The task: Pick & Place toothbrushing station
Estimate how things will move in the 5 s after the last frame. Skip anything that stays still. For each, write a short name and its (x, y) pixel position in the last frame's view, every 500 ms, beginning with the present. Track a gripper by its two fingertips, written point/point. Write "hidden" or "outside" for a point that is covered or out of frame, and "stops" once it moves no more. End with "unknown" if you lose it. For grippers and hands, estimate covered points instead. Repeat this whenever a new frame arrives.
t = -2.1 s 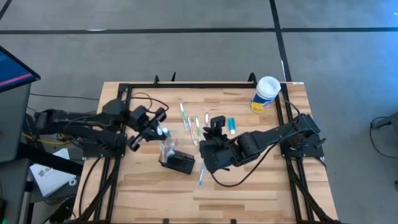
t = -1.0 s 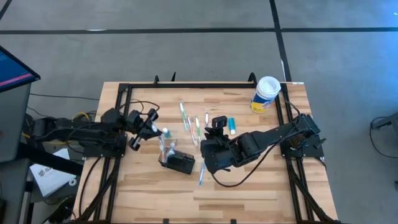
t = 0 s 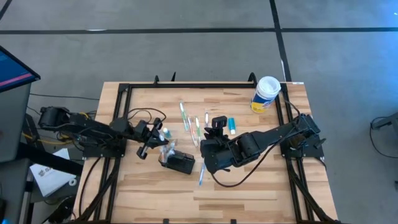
robot's left gripper: (169, 142)/(169, 143) (168, 145)/(168, 145) (169, 146)/(169, 147) (171, 147)/(171, 148) (171, 144)/(169, 148) (168, 138)/(166, 144) (164, 140)/(162, 146) (163, 133)/(161, 139) (168, 118)/(168, 123) (168, 121)/(169, 126) (167, 123)/(168, 131)

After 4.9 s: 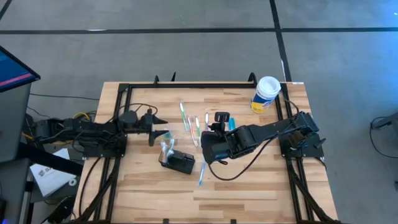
small blue mouthwash bottle: (167, 133) (167, 133) (167, 133) (167, 132) (167, 131) (166, 129) (165, 126) (163, 118) (165, 121) (168, 132) (174, 137)
robot's left gripper: (168, 123)/(168, 131) (166, 124)/(167, 133) (166, 127)/(167, 134) (167, 127)/(168, 135) (169, 130)/(170, 134) (170, 130)/(170, 132) (167, 126)/(167, 127) (165, 116)/(166, 117) (167, 118)/(167, 120) (170, 131)/(170, 133) (178, 134)/(178, 137)
robot's right gripper: (208, 130)/(209, 126) (207, 130)/(208, 126) (207, 130)/(208, 125) (207, 130)/(208, 125) (207, 130)/(208, 126) (207, 131)/(207, 126) (198, 133)/(199, 128) (194, 131)/(194, 126) (189, 131)/(189, 126) (182, 136)/(181, 131) (181, 140)/(180, 135)

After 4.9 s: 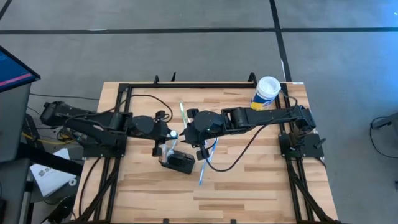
small blue mouthwash bottle: (174, 136) (174, 139) (175, 138) (175, 138) (176, 138) (178, 139) (178, 149) (176, 154) (176, 156) stops
robot's left gripper: (177, 135)/(177, 137) (178, 138)/(178, 140) (179, 136)/(179, 138) (179, 135)/(179, 138) (179, 134)/(179, 138) (171, 133)/(171, 138) (164, 140)/(164, 145) stops
robot's right gripper: (181, 140)/(180, 135) (181, 139)/(179, 130) (175, 142)/(173, 131) (173, 138)/(172, 134) (173, 138)/(173, 134) (177, 139)/(177, 135) (177, 149)/(177, 145) (175, 157)/(174, 153) (173, 160)/(173, 156) stops

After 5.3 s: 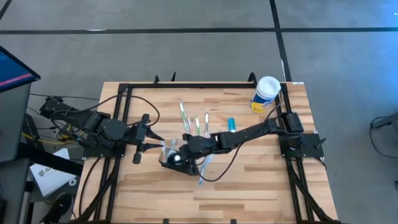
robot's right gripper: (176, 162)/(175, 158) (177, 162)/(177, 158) (176, 162)/(175, 159) (176, 162)/(175, 158) (176, 162)/(175, 158) (176, 164)/(175, 157) (175, 164)/(174, 159) (175, 163)/(174, 158) (181, 157)/(181, 152) (196, 149)/(197, 144) (207, 147)/(208, 142)

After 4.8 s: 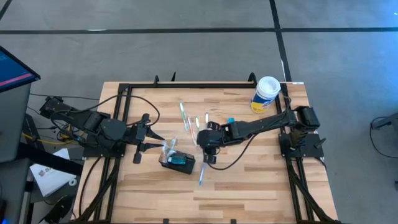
white and purple toothbrush: (206, 130) (206, 130) (206, 130) (206, 130) (207, 129) (206, 129) (206, 130) (205, 131) (204, 130) (202, 126) (198, 126)
robot's left gripper: (165, 140)/(164, 145) (165, 140)/(164, 145) (165, 140)/(164, 145) (165, 140)/(164, 145) (165, 140)/(164, 145) (165, 140)/(164, 145) (165, 140)/(164, 145) (165, 140)/(164, 145) (165, 140)/(164, 144) (168, 141)/(167, 146) (177, 135)/(177, 140)
robot's right gripper: (202, 147)/(203, 142) (210, 142)/(211, 137) (209, 136)/(211, 131) (209, 139)/(211, 135) (207, 144)/(210, 141) (208, 144)/(209, 143) (208, 144)/(208, 144) (207, 138)/(207, 138) (205, 132)/(205, 132) (202, 127)/(202, 127) (198, 128)/(198, 128)

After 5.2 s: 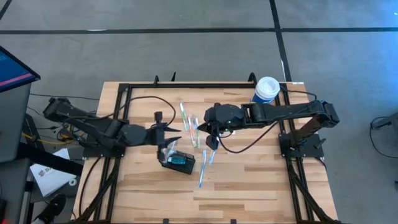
white and purple toothbrush: (196, 126) (194, 128) (193, 128) (193, 128) (193, 128) (191, 130) (184, 131) (174, 127) (169, 130) (166, 138) (165, 140)
robot's left gripper: (181, 131)/(182, 135) (189, 125)/(189, 130) (191, 121)/(193, 129) (196, 123)/(197, 129) (198, 128)/(198, 129) (198, 129)/(198, 129) (189, 128)/(189, 128) (177, 124)/(177, 124) (171, 127)/(171, 127) (169, 135)/(169, 136) (169, 139)/(169, 139)

